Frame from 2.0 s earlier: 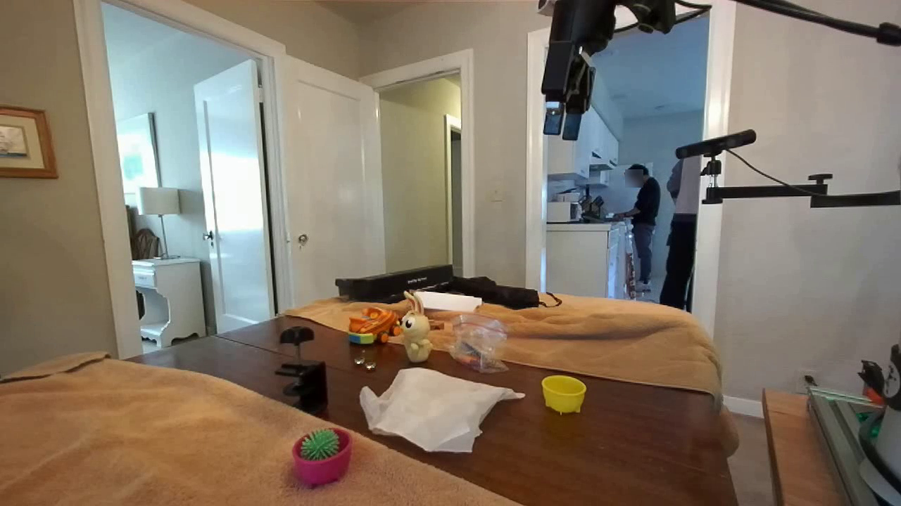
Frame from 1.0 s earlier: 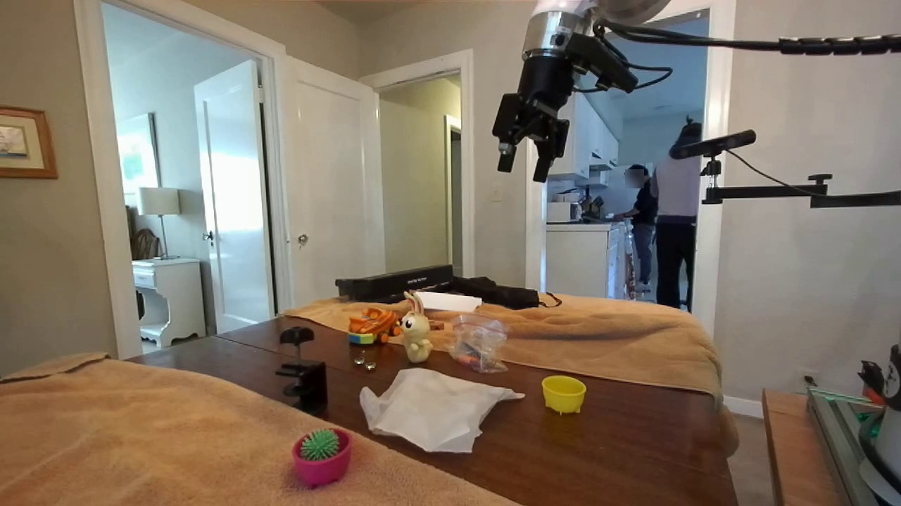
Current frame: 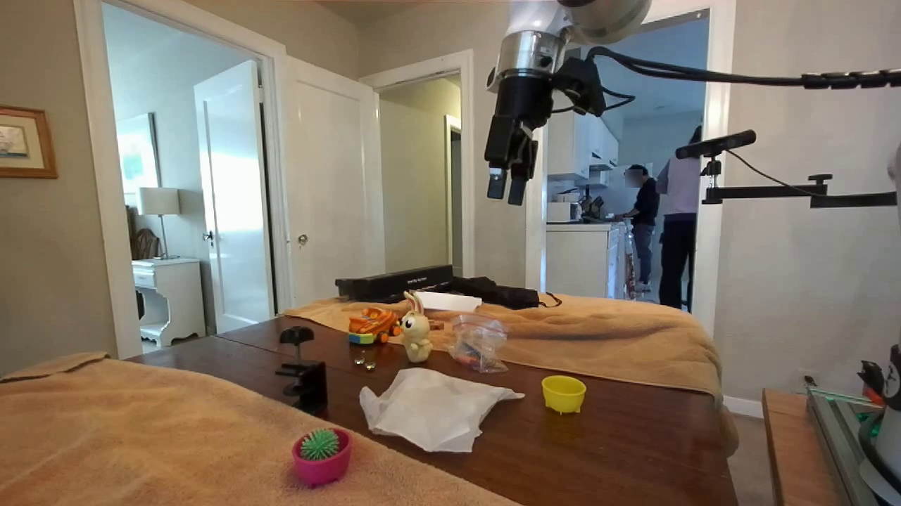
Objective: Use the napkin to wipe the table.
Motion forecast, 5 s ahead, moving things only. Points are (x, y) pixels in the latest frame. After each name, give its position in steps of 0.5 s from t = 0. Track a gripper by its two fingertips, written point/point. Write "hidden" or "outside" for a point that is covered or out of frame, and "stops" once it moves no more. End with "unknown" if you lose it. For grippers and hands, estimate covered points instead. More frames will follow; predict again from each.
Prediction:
gripper: (515, 204)/(496, 199) (483, 225)/(484, 218) (498, 261)/(515, 257) (498, 268)/(516, 269) (507, 276)/(518, 285) (484, 301)/(477, 318) (479, 330)/(463, 351) (482, 354)/(464, 377) (485, 373)/(467, 399) (484, 388)/(469, 414) (478, 401)/(471, 413)

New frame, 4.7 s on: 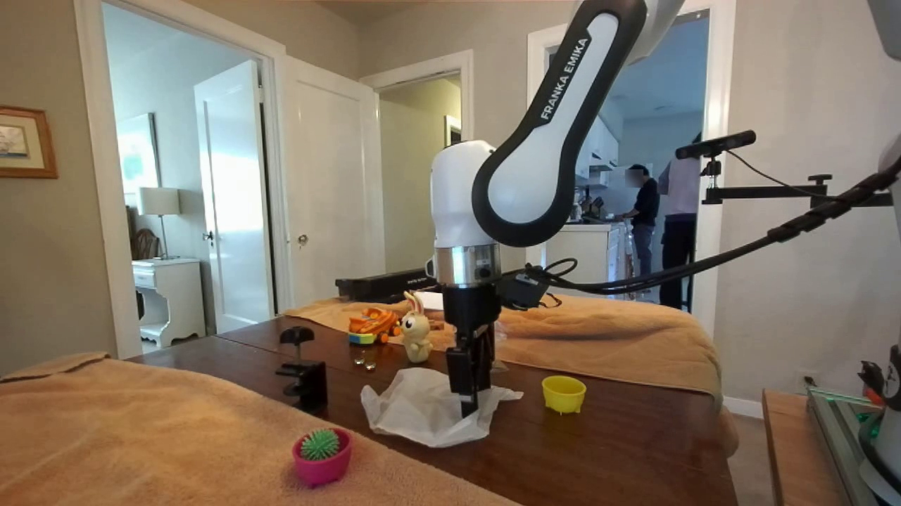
white paper napkin: (434, 408) (432, 404) (435, 391) (416, 370) (391, 369) (387, 382) (417, 395) (433, 388) (425, 368) (418, 347) (419, 353)
gripper: (483, 394)/(470, 416) (476, 403)/(472, 409) (473, 388)/(473, 389) (455, 359)/(455, 359) (423, 343)/(423, 343) (423, 359)/(423, 359) (459, 378)/(458, 378) (483, 376)/(483, 376) (489, 366)/(489, 366) (458, 334)/(457, 334) (421, 323)/(420, 323)

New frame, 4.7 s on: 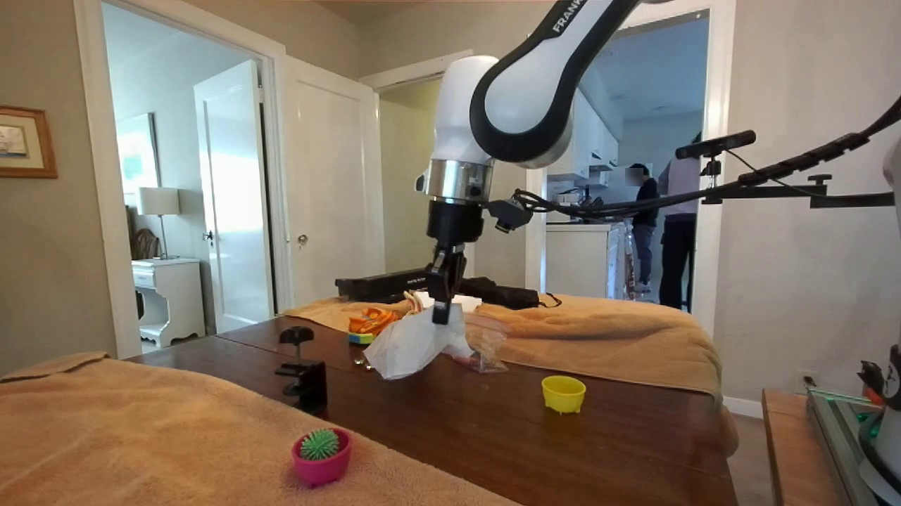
white paper napkin: (415, 340) (421, 360) (427, 379) (432, 396) (424, 375) (416, 354) (397, 341) (378, 366) (414, 399) (432, 389) (451, 378)
gripper: (442, 324)/(442, 324) (419, 328)/(419, 328) (448, 363)/(448, 363) (469, 382)/(469, 382) (480, 365)/(480, 365) (466, 341)/(466, 341) (426, 318)/(425, 318) (415, 341)/(414, 342) (453, 374)/(453, 374) (479, 380)/(479, 380) (487, 361)/(487, 362)

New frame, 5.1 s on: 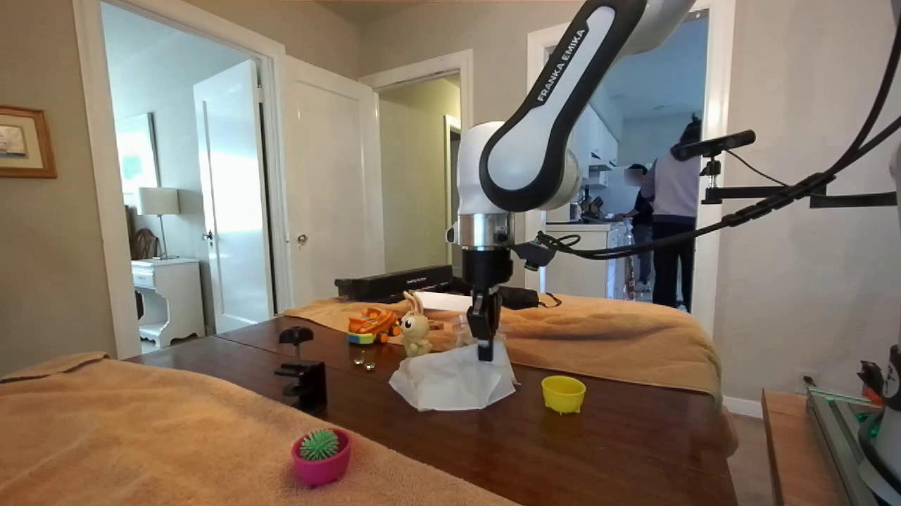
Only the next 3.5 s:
white paper napkin: (453, 377) (427, 356) (391, 333) (415, 367) (438, 390) (455, 391) stops
gripper: (486, 359)/(486, 360) (459, 334)/(459, 335) (422, 309)/(422, 309) (435, 334)/(435, 334) (472, 372)/(472, 372) (490, 367)/(490, 367) (493, 363)/(493, 365) (485, 316)/(473, 327)

